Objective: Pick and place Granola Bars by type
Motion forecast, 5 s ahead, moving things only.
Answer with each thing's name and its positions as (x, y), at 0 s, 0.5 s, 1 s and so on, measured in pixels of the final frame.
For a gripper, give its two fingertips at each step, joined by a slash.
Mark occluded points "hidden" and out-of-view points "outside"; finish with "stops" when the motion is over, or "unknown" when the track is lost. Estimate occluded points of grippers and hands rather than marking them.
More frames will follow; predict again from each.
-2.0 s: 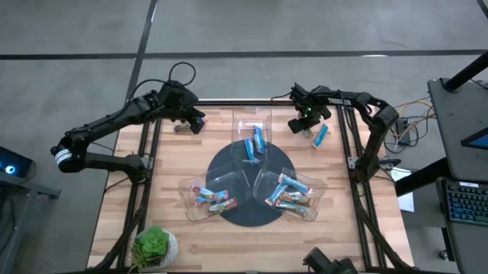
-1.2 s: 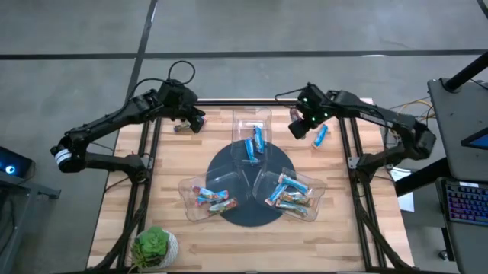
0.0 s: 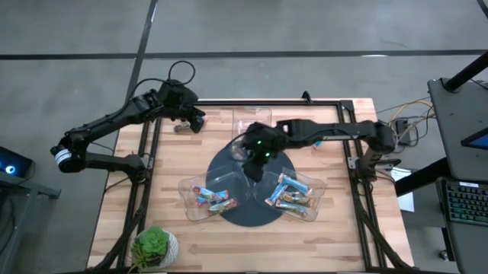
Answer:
clear-wrapped granola bar: (239, 150) (226, 171) (228, 177) (229, 182) stops
robot's left gripper: (205, 113)/(205, 113) (205, 113)/(205, 113) (205, 113)/(205, 113) (204, 113)/(205, 113) (204, 113)/(204, 113) (204, 113)/(204, 113) (208, 111)/(208, 111) (213, 107)/(213, 107) (213, 107)/(213, 107) (214, 108)/(214, 108) (209, 110)/(214, 117)
robot's right gripper: (245, 165)/(245, 163) (228, 181)/(229, 179) (227, 184)/(228, 182) (230, 189)/(233, 183) (236, 179)/(239, 172) (247, 163)/(247, 163) (264, 141)/(264, 141) (286, 134)/(286, 134) (294, 137)/(294, 137) stops

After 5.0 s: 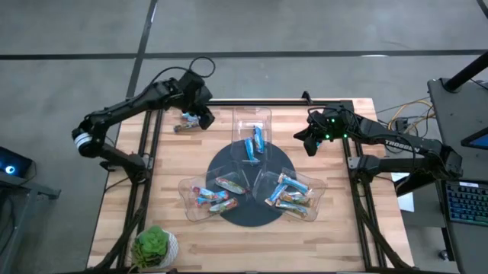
robot's left gripper: (209, 110)/(214, 117) (198, 118)/(203, 128) (188, 122)/(193, 131) (186, 118)/(191, 128) (186, 117)/(192, 126) (180, 122)/(187, 130) (181, 123)/(187, 131) (192, 122)/(200, 129) (205, 117)/(215, 121) (199, 121)/(208, 127) (194, 121)/(202, 128)

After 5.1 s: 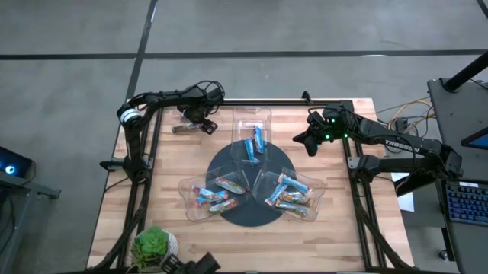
brown granola bar: (185, 128) (185, 129) (188, 133) (188, 133) (188, 133) (188, 133) (188, 133) (188, 133) (189, 134) (198, 130) (204, 132)
robot's left gripper: (194, 121)/(202, 128) (193, 126)/(200, 132) (200, 128)/(208, 134) (203, 124)/(209, 133) (200, 126)/(203, 136) (189, 130)/(190, 139) (192, 130)/(192, 140) (193, 134)/(192, 143) (193, 137)/(193, 142) (201, 129)/(201, 134) (208, 123)/(209, 128)

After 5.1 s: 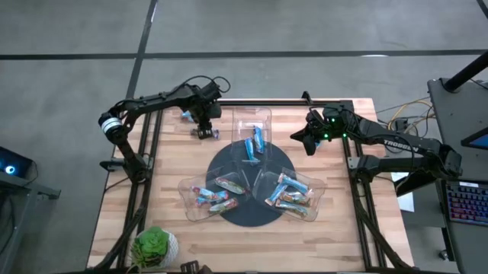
brown granola bar: (205, 133) (205, 133) (205, 133) (205, 133) (205, 133) (205, 132) (206, 127) (208, 121) (221, 123) (236, 127) (251, 131)
robot's left gripper: (208, 125)/(209, 129) (209, 122)/(209, 130) (210, 123)/(210, 133) (210, 128)/(209, 137) (208, 128)/(208, 137) (208, 130)/(208, 134) (207, 131)/(207, 133) (207, 124)/(207, 126) (234, 107)/(235, 110) (250, 109)/(252, 109) (251, 127)/(254, 127)

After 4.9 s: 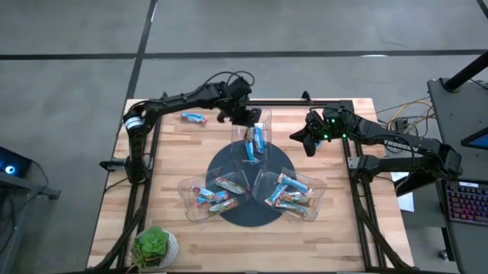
brown granola bar: (249, 130) (259, 133) (263, 135) stops
robot's left gripper: (250, 124)/(253, 124) (251, 127)/(258, 127) (255, 122)/(260, 124) (256, 124)/(256, 124) (247, 115)/(247, 115) (234, 111)/(234, 111) (219, 114)/(219, 114) (210, 96)/(210, 96) (211, 98)/(213, 99) (212, 99)/(212, 99) (212, 108)/(212, 108)

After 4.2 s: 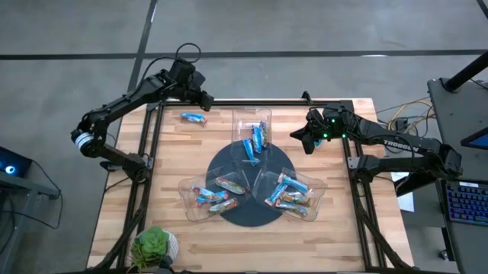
robot's left gripper: (212, 99)/(212, 99) (212, 102)/(212, 102) (212, 112)/(212, 112) (214, 123)/(214, 123) (210, 122)/(210, 122) stops
robot's right gripper: (290, 135)/(290, 135) (290, 135)/(290, 135) (290, 135)/(290, 135) (290, 135)/(290, 135) (290, 135)/(290, 135) (289, 131)/(289, 131) (290, 131)/(290, 131) (290, 131)/(290, 131) (306, 124)/(306, 124) (312, 125)/(312, 125) (310, 129)/(310, 129)

